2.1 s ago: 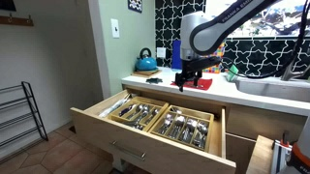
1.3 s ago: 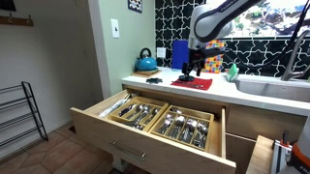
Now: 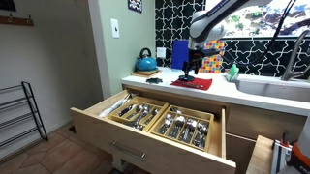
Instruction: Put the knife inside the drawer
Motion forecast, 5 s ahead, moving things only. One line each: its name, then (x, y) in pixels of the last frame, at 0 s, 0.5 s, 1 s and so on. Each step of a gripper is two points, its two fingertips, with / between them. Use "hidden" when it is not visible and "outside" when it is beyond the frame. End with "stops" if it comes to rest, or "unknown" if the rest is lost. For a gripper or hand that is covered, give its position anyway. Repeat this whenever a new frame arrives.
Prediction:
silver table knife: (187, 84) (187, 84) (187, 84) (187, 84) (187, 84) (187, 84) (187, 84) (187, 84) (186, 83) (186, 84) (187, 90)
gripper: (195, 74)/(187, 78) (196, 77)/(188, 80) (195, 78)/(188, 80) (193, 79)/(186, 82) (189, 82)/(186, 84) (189, 83)/(186, 84) (188, 84)/(186, 85) (187, 85)/(186, 85) (186, 83)/(185, 83) (187, 82)/(186, 83) (189, 89)/(189, 90)

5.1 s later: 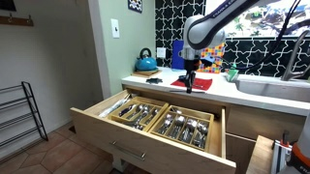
silver table knife: (187, 91) (182, 100) (179, 107) (177, 114) (175, 121) (176, 131) (176, 139) (176, 142) hidden hidden hidden
gripper: (189, 92)/(189, 93) (185, 100)/(184, 101) (184, 101)/(184, 102) (183, 107)/(183, 108) (179, 123)/(178, 124) (180, 135)/(179, 136) (181, 140)/(180, 142) (180, 143)/(179, 145) (176, 145)/(175, 147) (175, 147)/(174, 149) (174, 146)/(173, 148)

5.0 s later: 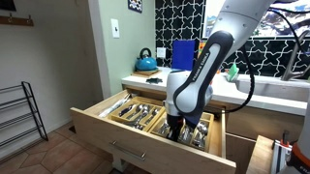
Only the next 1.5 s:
gripper: (174, 146)/(173, 148) (171, 141)/(170, 143) (182, 129)/(178, 137) (195, 104)/(191, 112)

